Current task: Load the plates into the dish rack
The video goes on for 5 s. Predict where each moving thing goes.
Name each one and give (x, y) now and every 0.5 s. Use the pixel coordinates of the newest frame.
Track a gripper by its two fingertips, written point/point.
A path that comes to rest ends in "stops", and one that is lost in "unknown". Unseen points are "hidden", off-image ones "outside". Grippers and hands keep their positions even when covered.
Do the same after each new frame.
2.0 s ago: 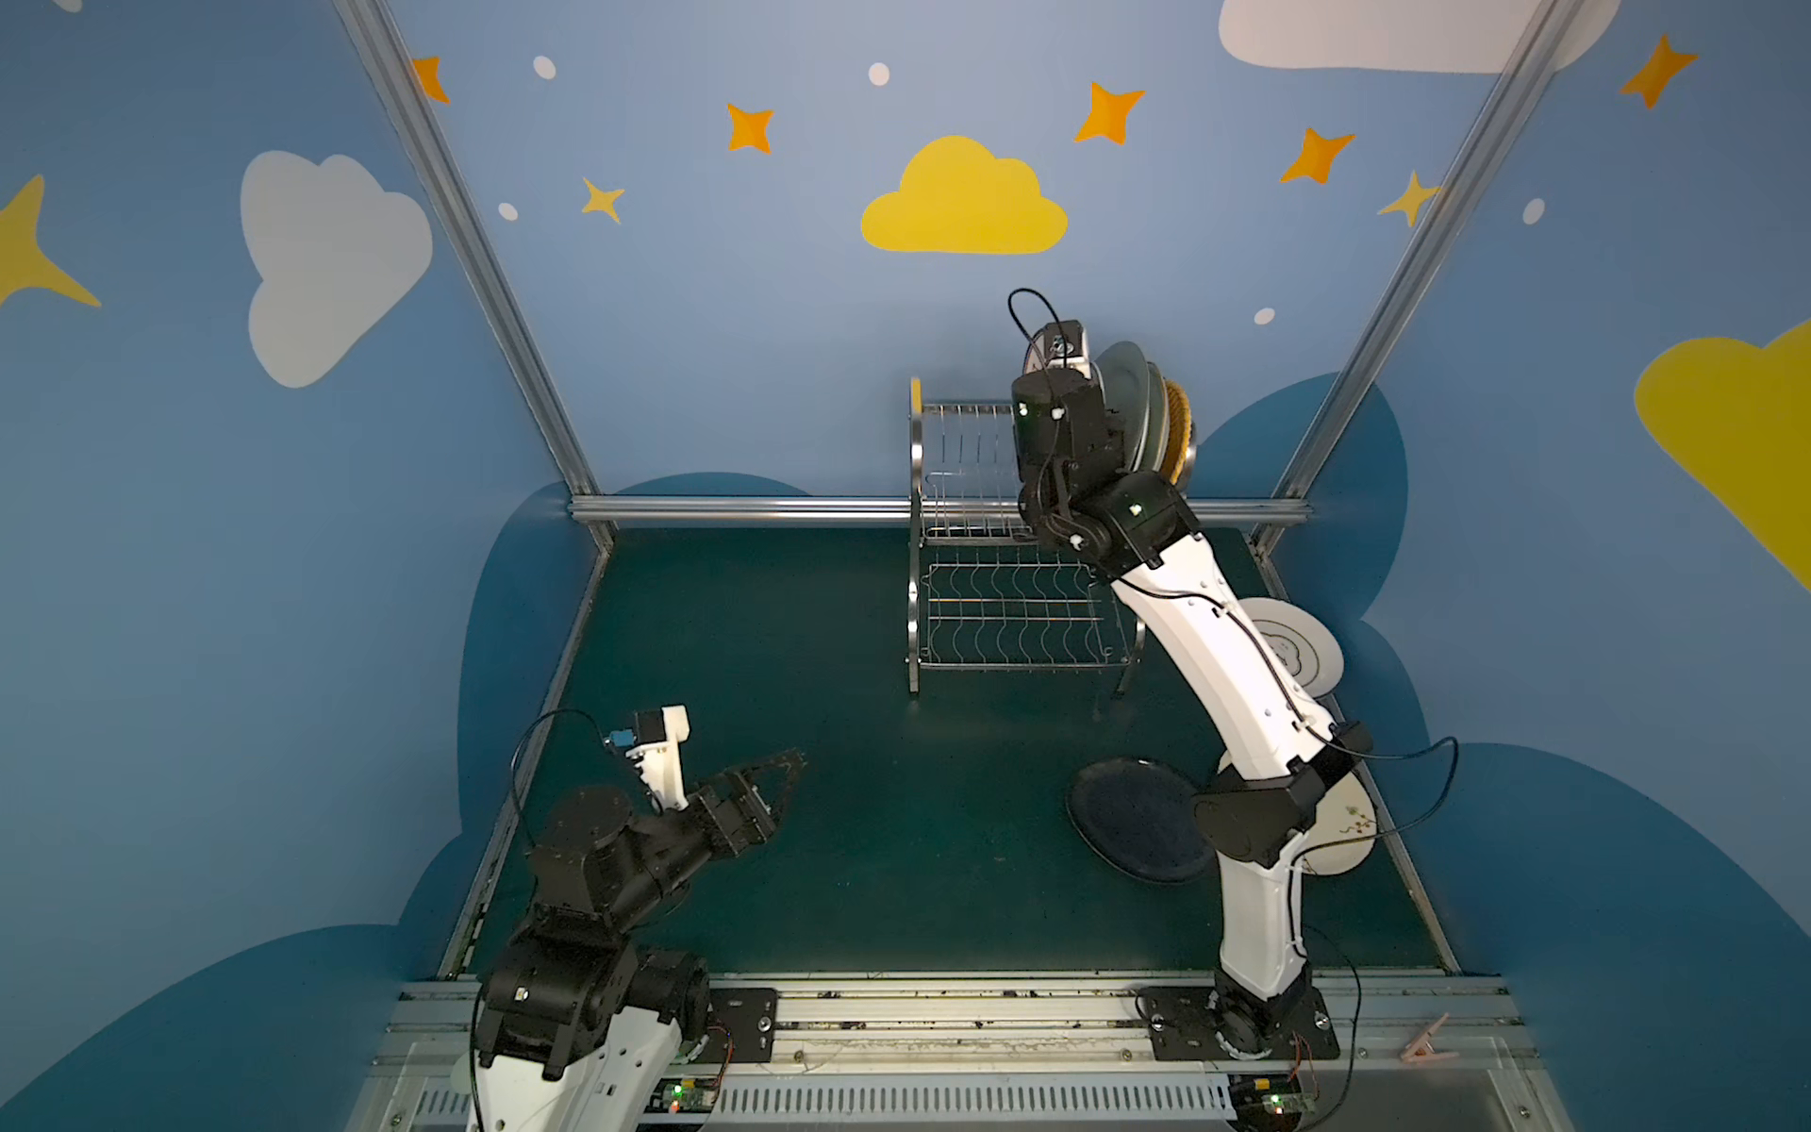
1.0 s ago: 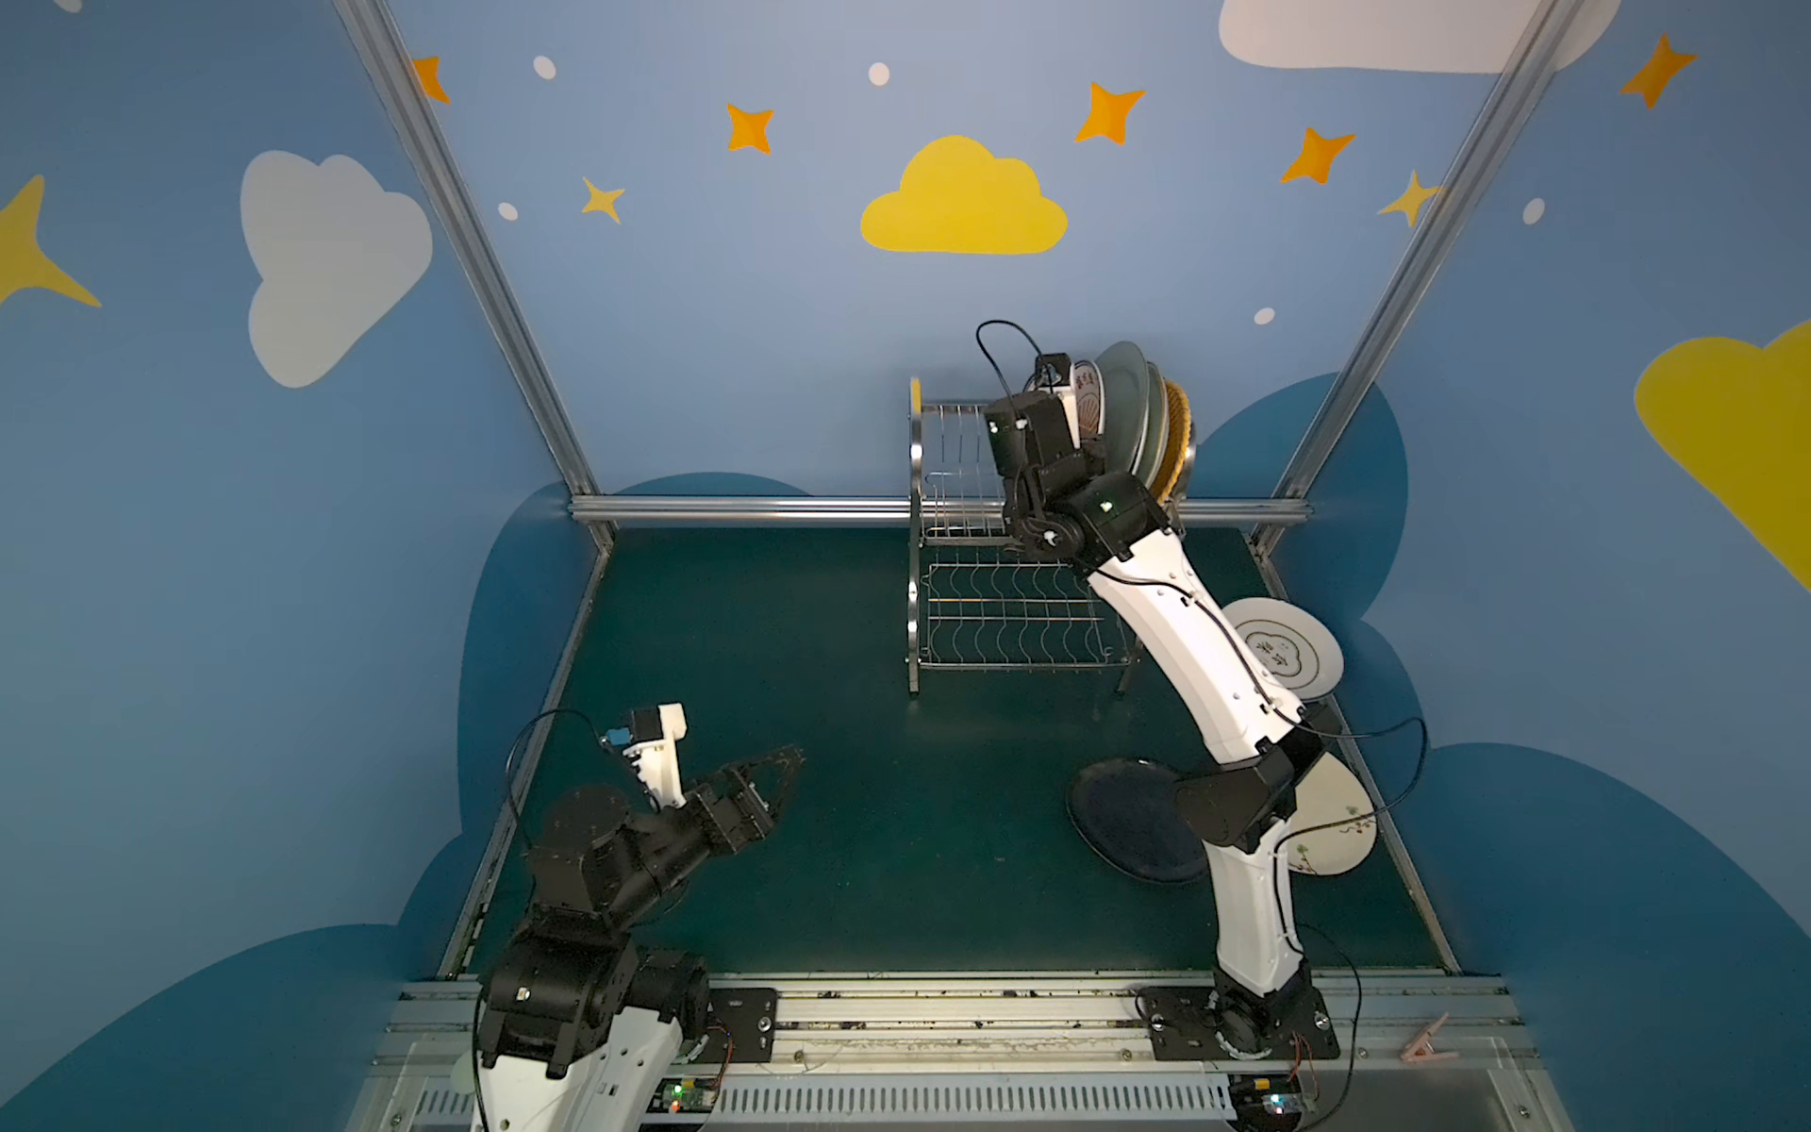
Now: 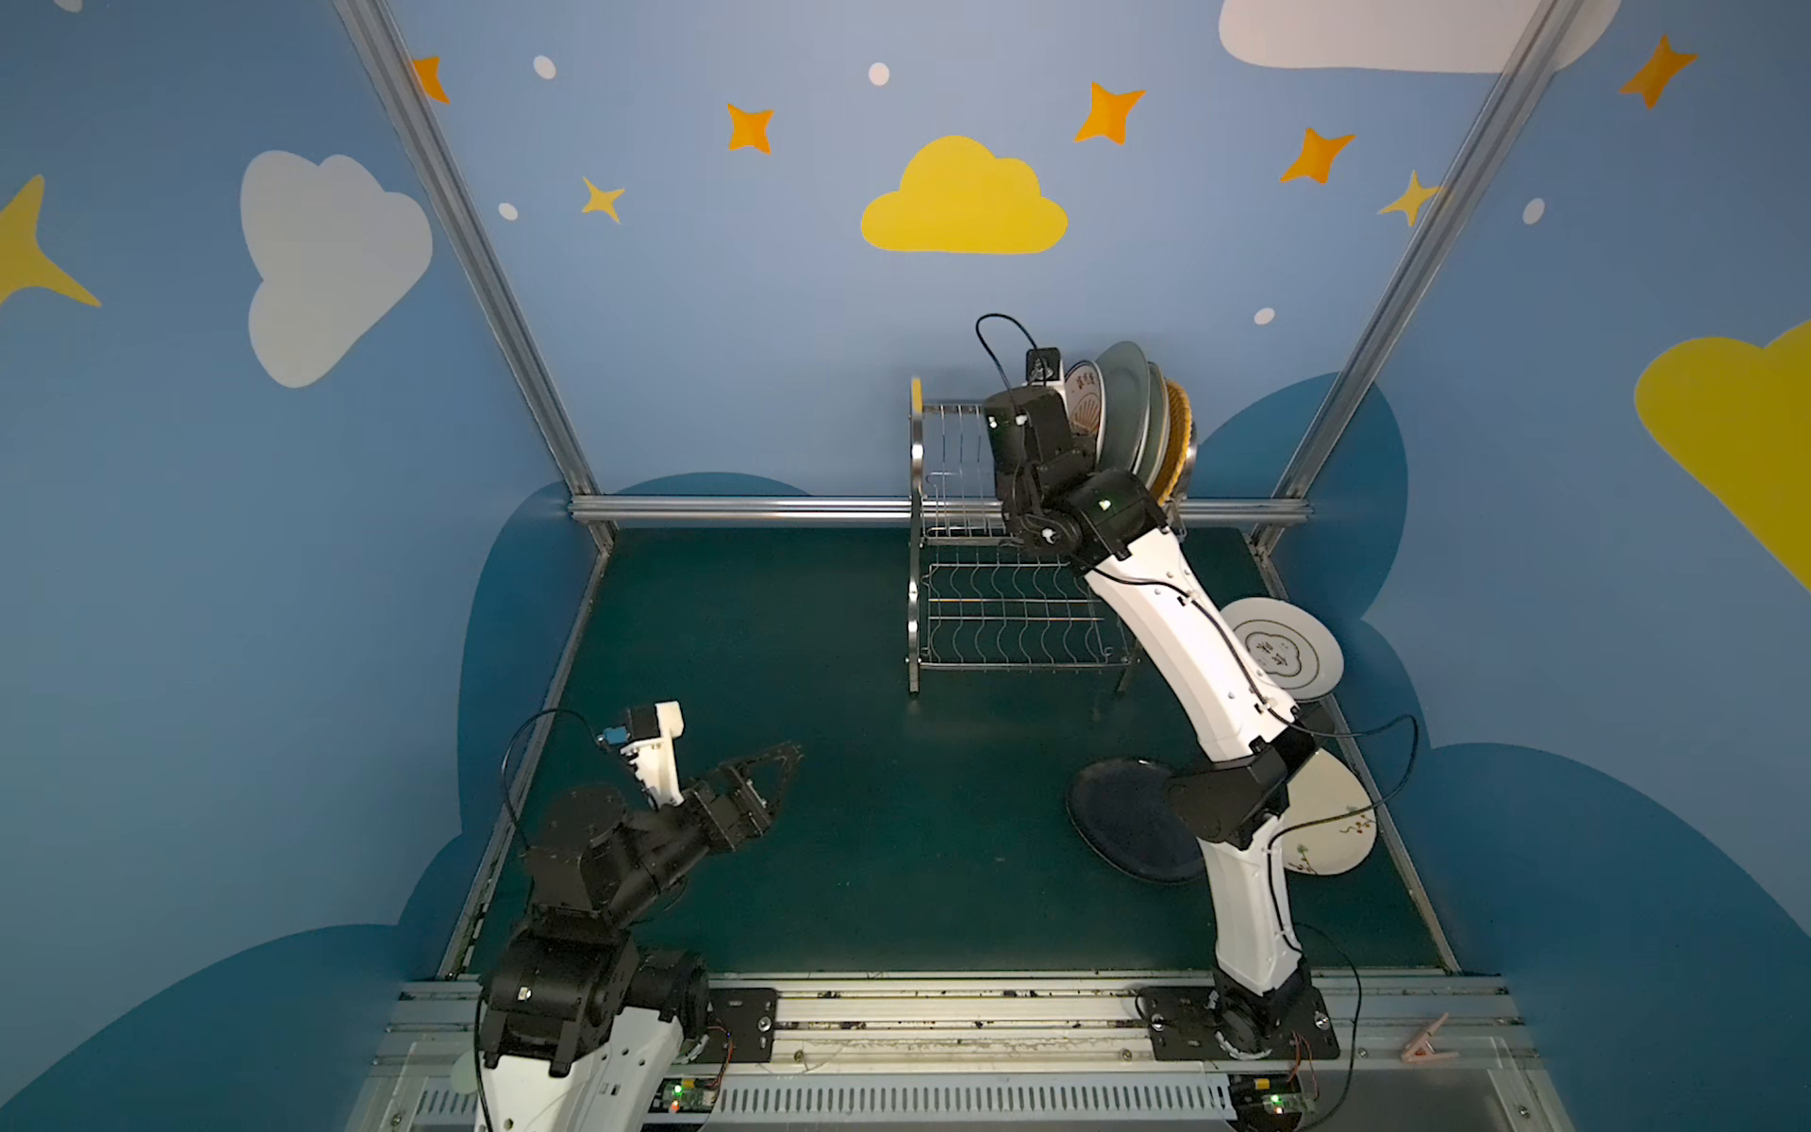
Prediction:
dark blue plate: (1143, 818) (1143, 818) (1143, 818) (1143, 818) (1143, 818) (1143, 818) (1140, 816) (1116, 802) (1057, 775) (1024, 762) (1019, 761)
robot's left gripper: (750, 759)/(795, 745) (750, 759)/(796, 745) (750, 759)/(795, 745) (750, 759)/(795, 745) (757, 759)/(801, 747) (766, 759)/(808, 746) (765, 758)/(807, 746) (765, 758)/(807, 746) (794, 767)/(830, 746) (874, 812)/(923, 790) (928, 771)/(955, 756)
robot's right gripper: (1046, 439)/(1058, 439) (1033, 442)/(1062, 441) (1034, 429)/(1083, 426) (1068, 455)/(1142, 451) (1156, 644)/(1231, 649) (1177, 789)/(1236, 831) (1181, 813)/(1223, 867) (1166, 786)/(1198, 832) (1114, 757)/(1132, 782) (1071, 748)/(1089, 769) (1066, 750)/(1084, 769)

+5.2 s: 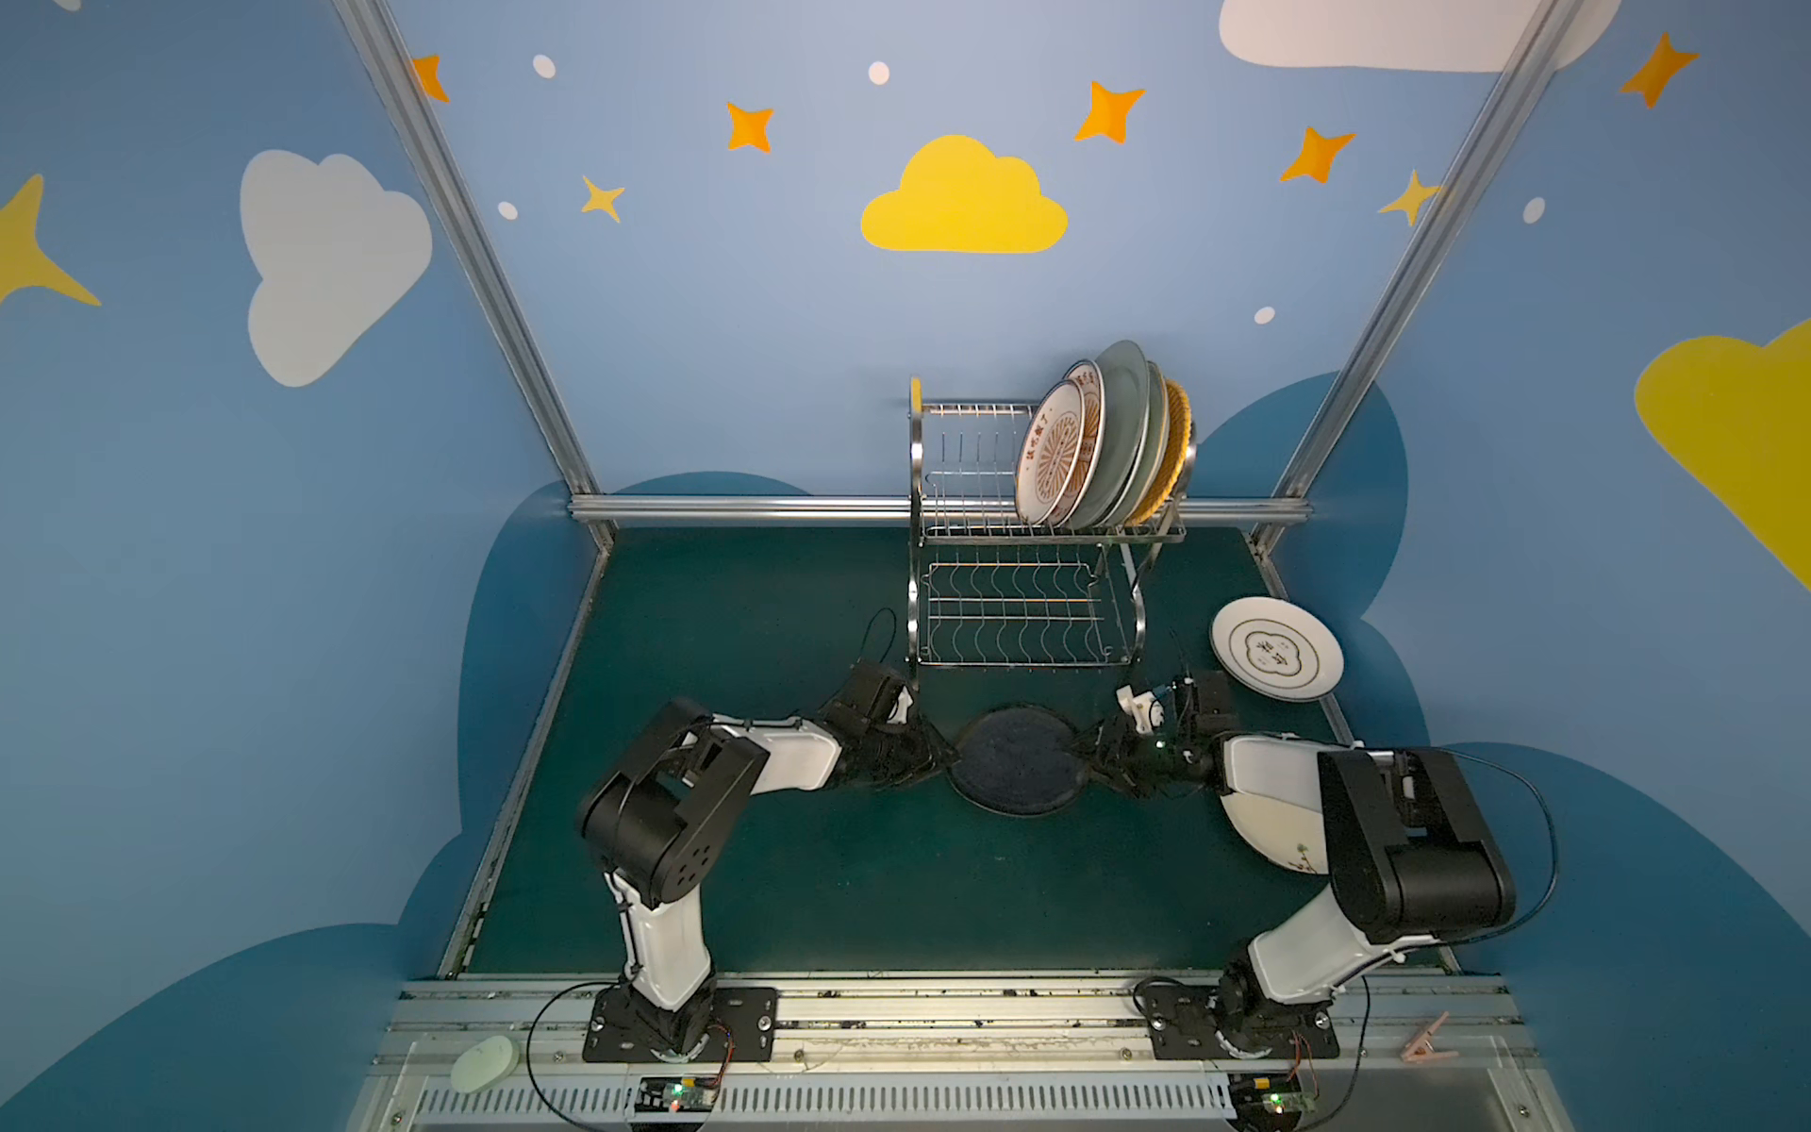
dark blue plate: (1019, 761) (1024, 756) (1024, 746) (1024, 765) (1047, 765) (1085, 746) (1112, 737) (1113, 744) (1116, 753) (1101, 763) (1046, 769)
robot's left gripper: (945, 761)/(961, 752) (962, 754)/(965, 753) (968, 752)/(969, 751) (952, 768)/(967, 759) (905, 757)/(939, 743) (975, 753)/(1034, 814) (1078, 768)/(1111, 847) (1118, 776)/(1136, 818) (1133, 774)/(1138, 784) (1116, 785)/(1119, 792) (1059, 794)/(1062, 799)
robot's right gripper: (1067, 750)/(1084, 769) (1064, 749)/(1081, 767) (1061, 749)/(1071, 759) (1064, 749)/(1065, 751) (1092, 767)/(1094, 768) (1132, 738)/(1134, 740) (1162, 737)/(1164, 739) (1163, 741)/(1164, 743) (1169, 752)/(1171, 754) (1145, 730)/(1161, 753) (1128, 659)/(1163, 690)

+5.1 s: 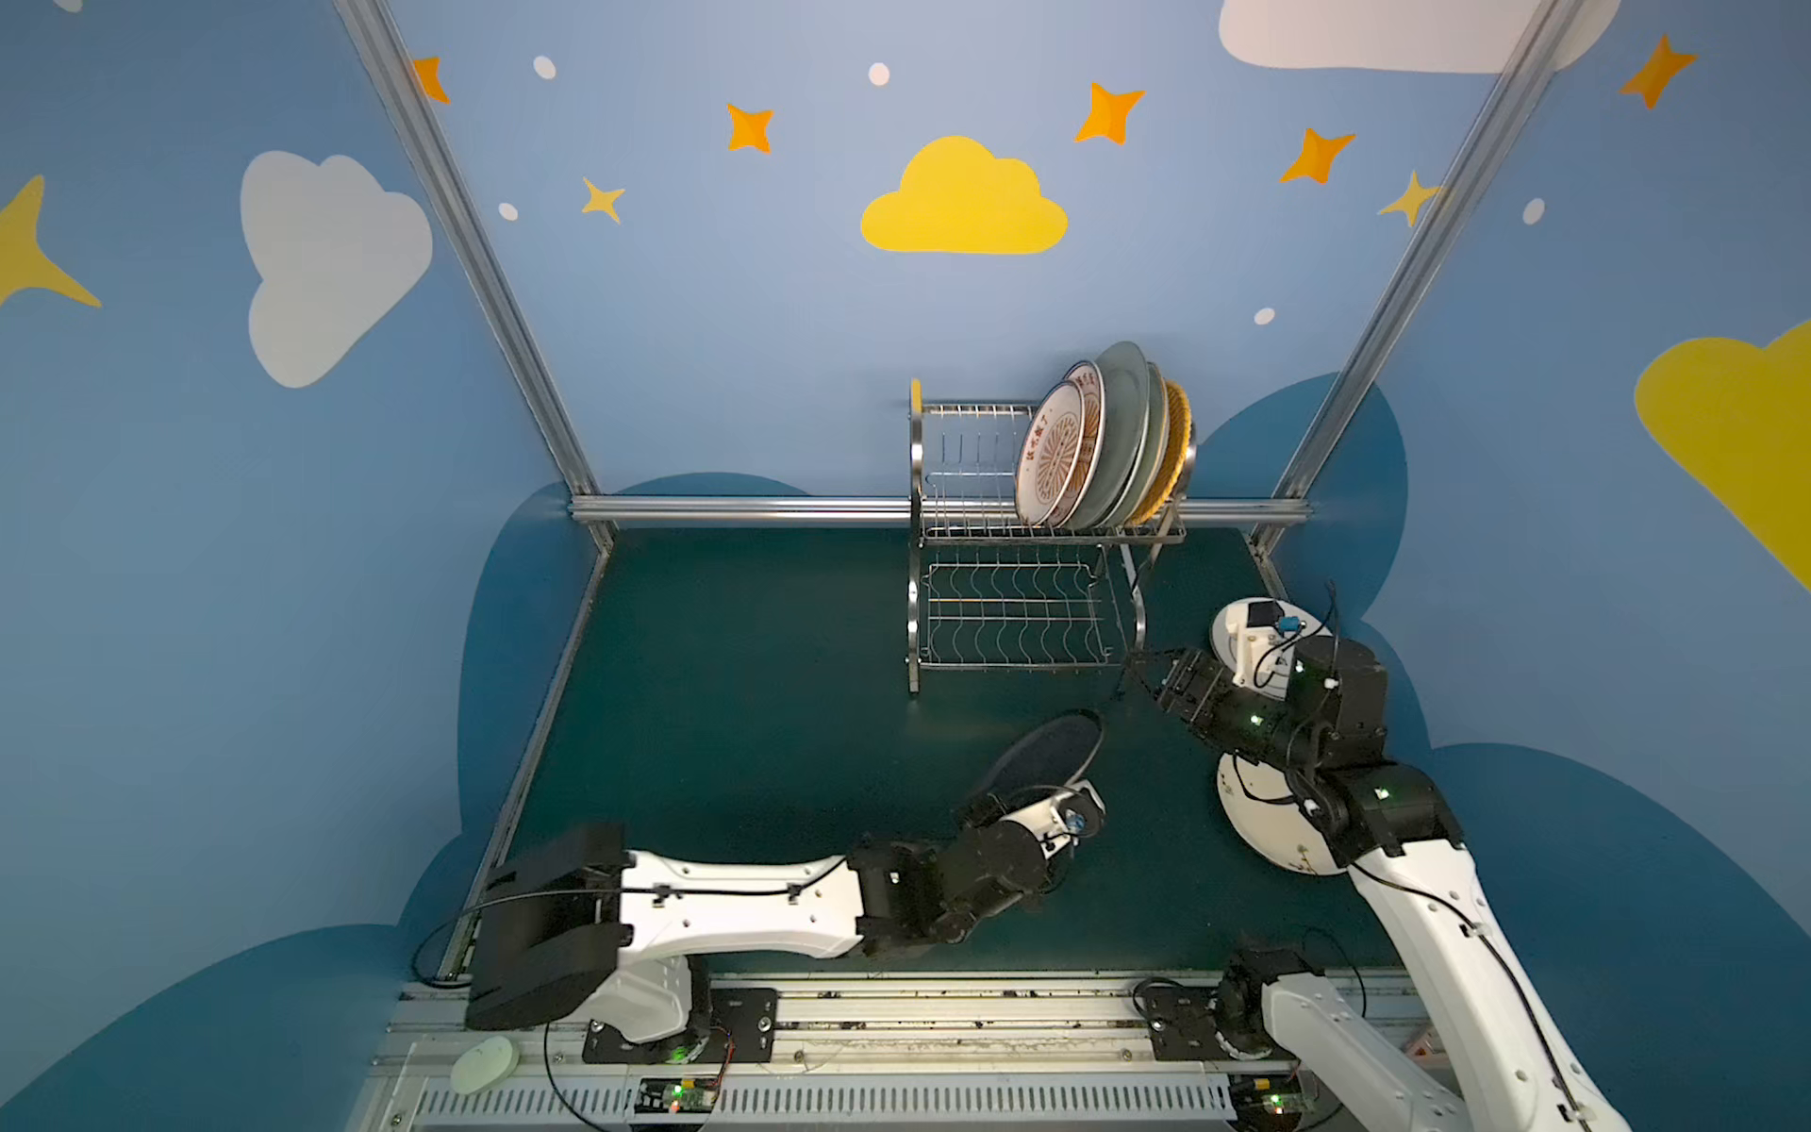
dark blue plate: (1038, 770) (989, 676) (1001, 522) (1026, 465) stops
robot's left gripper: (1050, 790)/(1054, 795) (959, 710)/(965, 713) (999, 527)/(1006, 529) (1040, 423)/(1047, 423) (1024, 401)/(1029, 401) (1021, 404)/(1026, 404) (1028, 413)/(1033, 413) (1035, 414)/(1041, 414) (1030, 408)/(1046, 408) (1022, 408)/(1059, 408) (1011, 400)/(1080, 401)
robot's right gripper: (1127, 658)/(1163, 686) (1098, 719)/(1130, 719) (1057, 758)/(1093, 730) (1047, 767)/(1085, 734) (1032, 776)/(1070, 741) stops

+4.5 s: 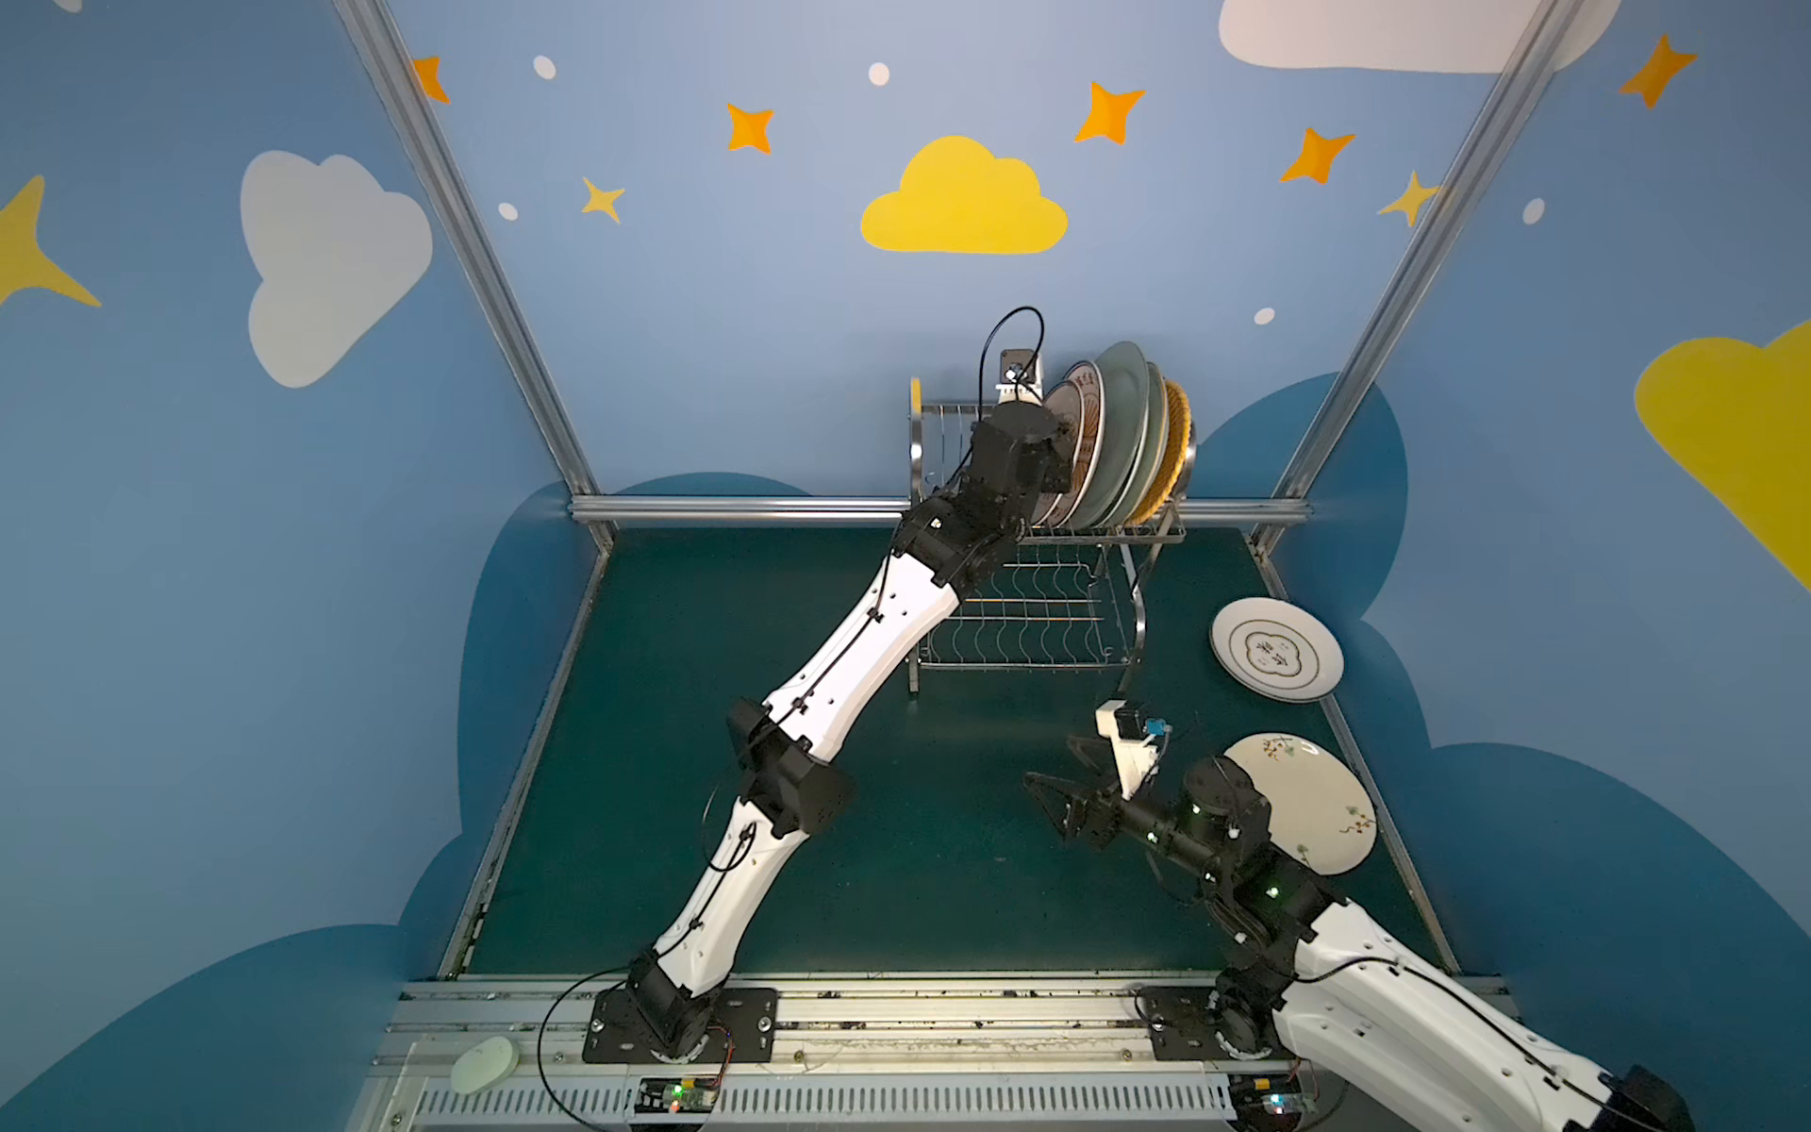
robot's left gripper: (1021, 408)/(1060, 408) (1007, 399)/(1084, 400) (995, 391)/(1084, 391) (941, 486)/(1029, 488) (808, 659)/(881, 675) (786, 784)/(850, 798) (767, 786)/(830, 802) (783, 790)/(846, 803) stops
robot's right gripper: (1028, 777)/(1068, 744) (1028, 778)/(1068, 744) (1028, 779)/(1069, 745) (1030, 777)/(1071, 743) (1029, 772)/(1074, 743) (1056, 736)/(1108, 726) (1176, 732)/(1230, 766) (1311, 775)/(1343, 841) (1336, 825)/(1355, 893) (1300, 823)/(1308, 870) (1288, 838)/(1289, 843)

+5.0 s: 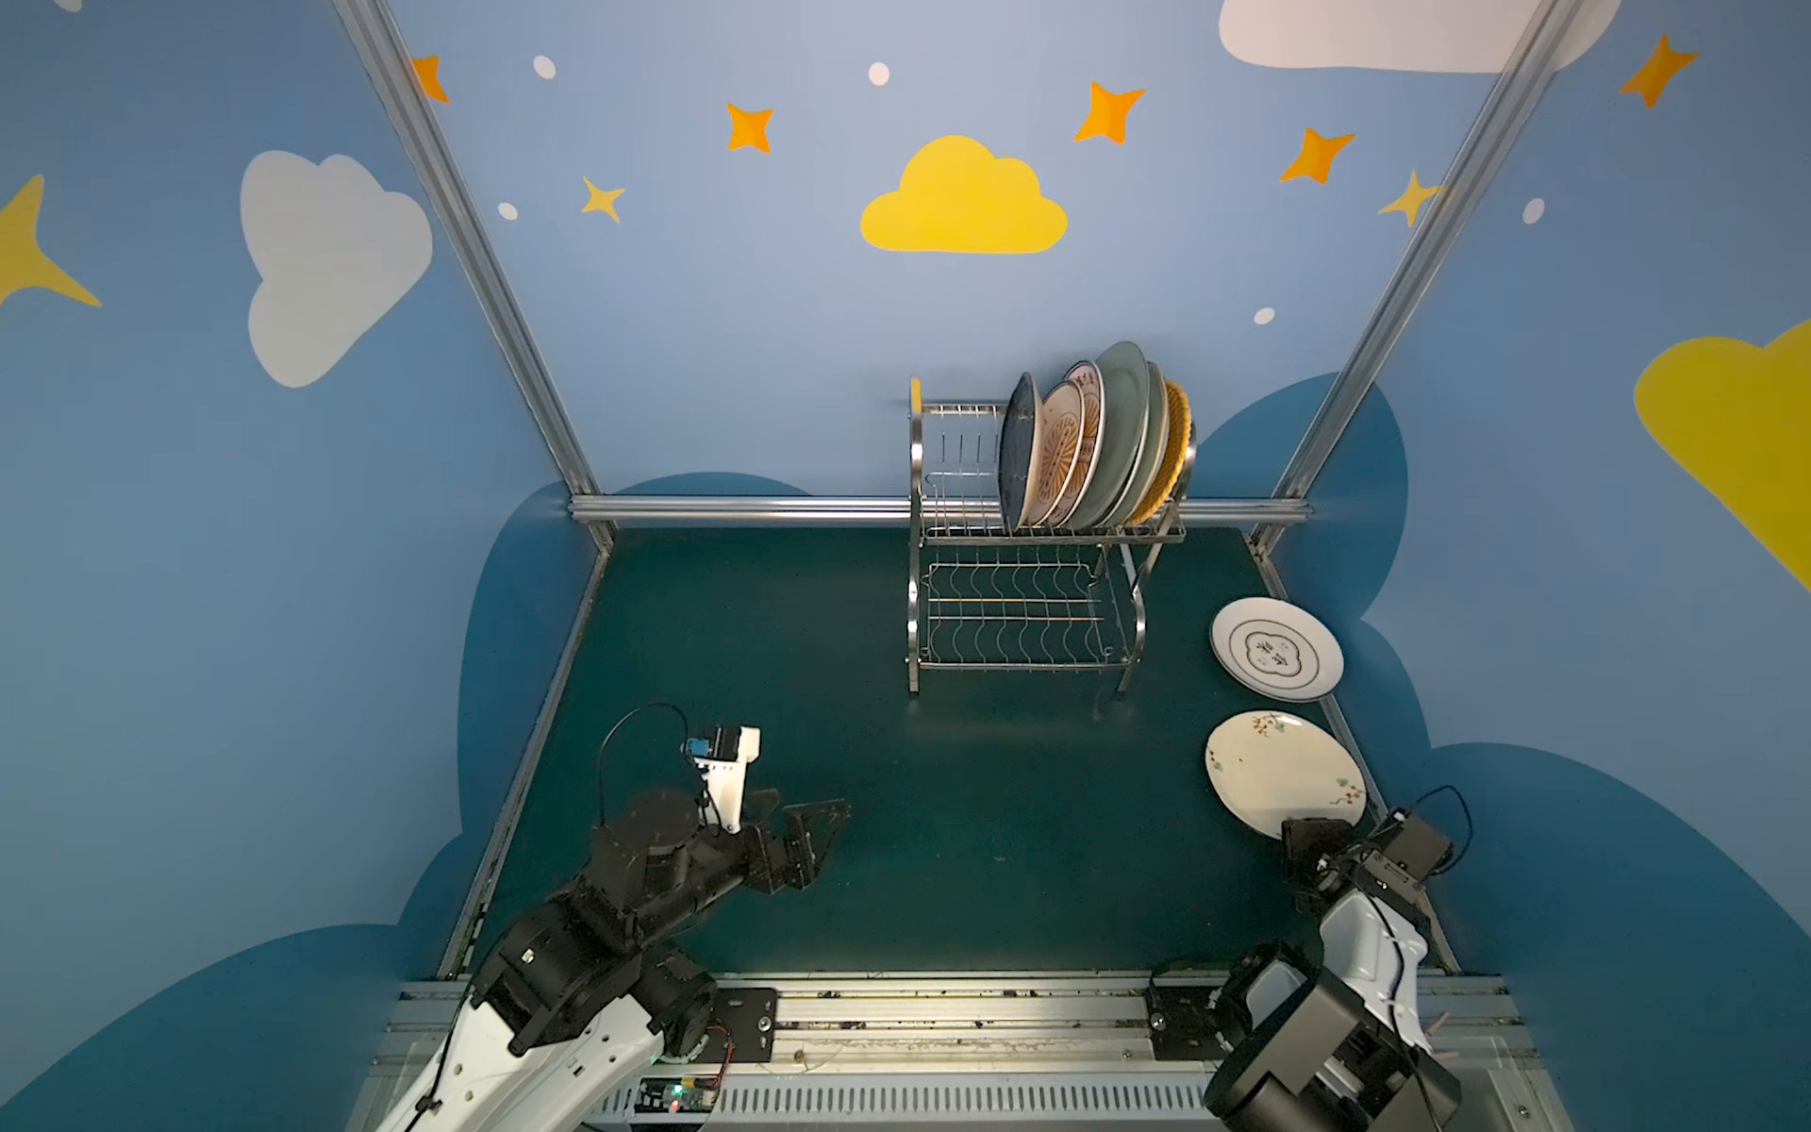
cream floral plate: (1285, 775) (1227, 763) (1169, 750) (1089, 758) (1064, 747) (1061, 745) (1059, 747) (1058, 747) (1058, 747) (1058, 753) (1048, 760)
robot's left gripper: (785, 790)/(846, 804) (782, 788)/(844, 801) (772, 784)/(835, 794) (776, 778)/(837, 787) (868, 793)/(931, 818) (955, 784)/(1011, 848) (1015, 788)/(1050, 866) (1072, 789)/(1085, 853) (1094, 782)/(1104, 825) (1098, 777)/(1100, 784) (1099, 780)/(1100, 782)
robot's right gripper: (1290, 836)/(1291, 840) (1282, 814)/(1282, 814) (1218, 801)/(1218, 801) (1152, 790)/(1152, 790) (1127, 770)/(1127, 770) stops

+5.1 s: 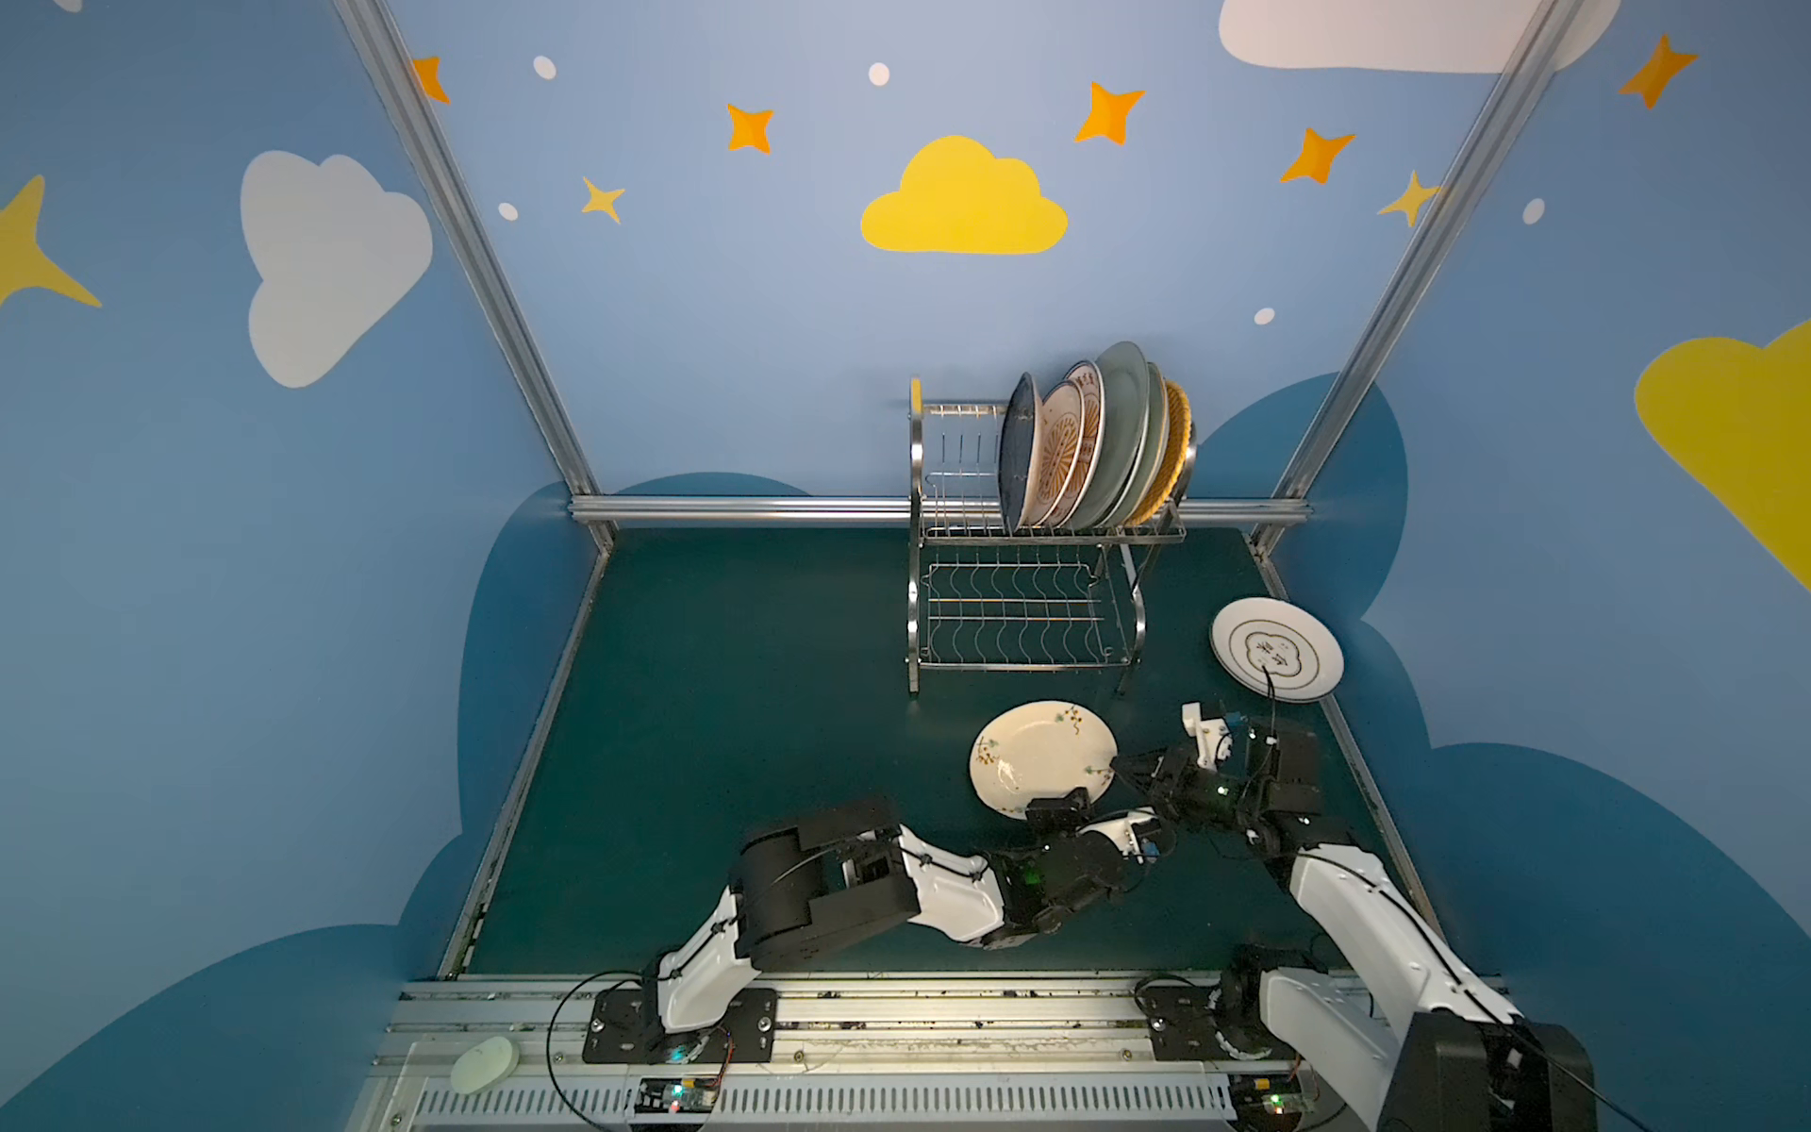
cream floral plate: (1044, 761) (1021, 758) (993, 730) (985, 633) (986, 497) (990, 431) (1000, 424) stops
robot's left gripper: (1089, 784)/(1089, 787) (1065, 788)/(1066, 791) (1036, 746)/(1038, 749) (1003, 650)/(1007, 653) (994, 473)/(999, 474) (995, 376)/(999, 376) (1012, 382)/(1015, 381) (1005, 379)/(1009, 379) (1011, 396)/(1014, 396) (1019, 393)/(1026, 394) (1013, 383)/(1032, 383)

